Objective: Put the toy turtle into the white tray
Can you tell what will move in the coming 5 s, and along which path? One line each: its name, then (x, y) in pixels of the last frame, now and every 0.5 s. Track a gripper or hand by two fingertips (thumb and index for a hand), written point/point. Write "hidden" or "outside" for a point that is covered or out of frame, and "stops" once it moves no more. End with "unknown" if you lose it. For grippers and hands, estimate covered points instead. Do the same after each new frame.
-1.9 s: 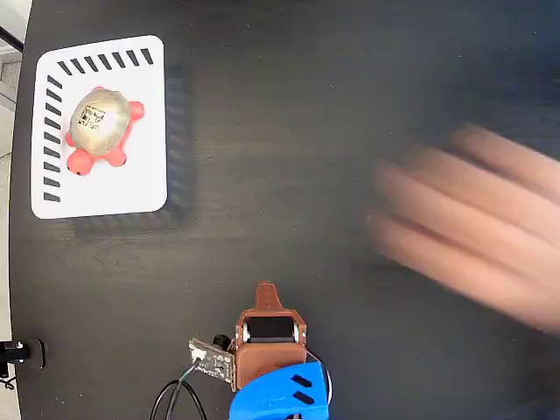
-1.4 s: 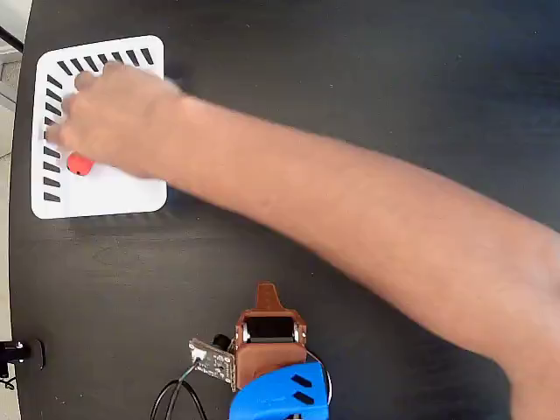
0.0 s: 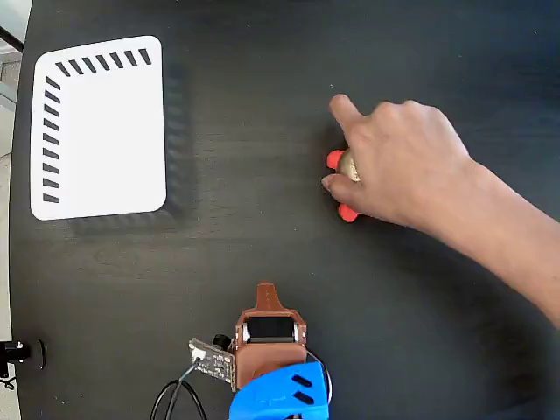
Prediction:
human hand: (326, 182)/(337, 100) (400, 148)/(421, 57) outside outside outside outside outside outside outside outside outside

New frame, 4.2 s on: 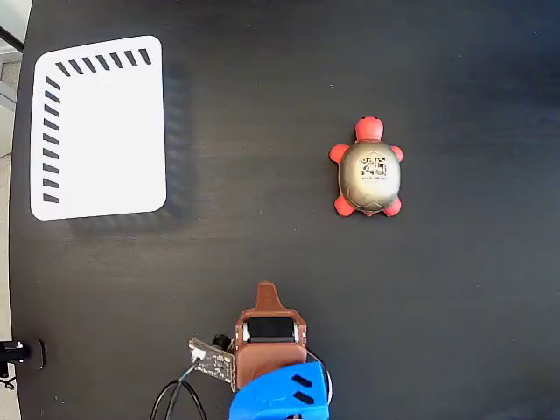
brown robot gripper: (266, 283)/(266, 288) (266, 283)/(266, 288) (266, 283)/(266, 288) (266, 283)/(266, 288) (266, 283)/(266, 288) (276, 270)/(276, 276) (313, 224)/(309, 229) (355, 172)/(345, 177) (388, 160)/(353, 163) (407, 175)/(345, 180) (425, 182)/(336, 184)

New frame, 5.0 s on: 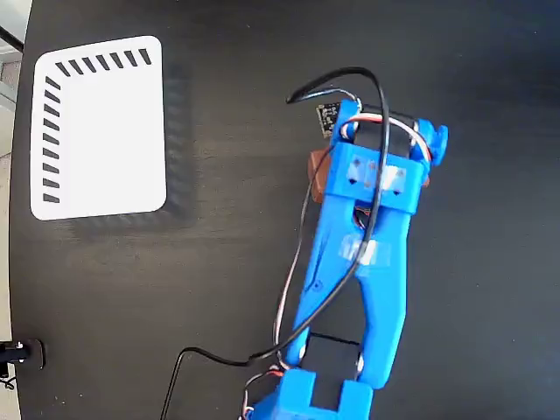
red toy turtle with gold shell: hidden hidden hidden (369, 171) (366, 182) (319, 148) (193, 131) (81, 121) (93, 117) (104, 124) (113, 131)
brown robot gripper: (425, 182)/(336, 184) (421, 177)/(335, 178) (411, 174)/(337, 176) (398, 173)/(342, 176) (396, 184)/(338, 189) (354, 143)/(287, 164) (214, 112)/(179, 157) (86, 88)/(85, 154) (97, 85)/(97, 147) (107, 89)/(106, 151) (111, 83)/(110, 156)

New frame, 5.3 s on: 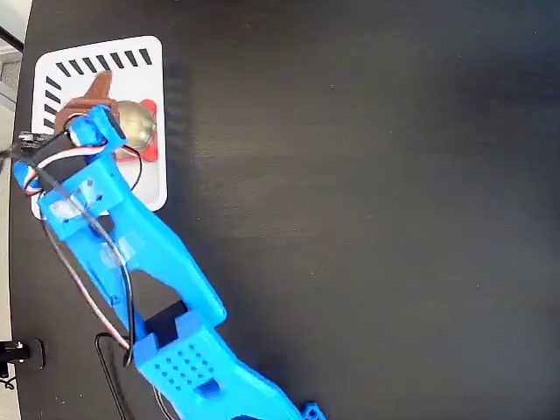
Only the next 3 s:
brown robot gripper: (107, 73)/(109, 157) (89, 110)/(87, 166) (181, 168)/(181, 191) (235, 234)/(236, 242) (255, 276)/(256, 282) (260, 282)/(261, 288) (260, 282)/(261, 288)

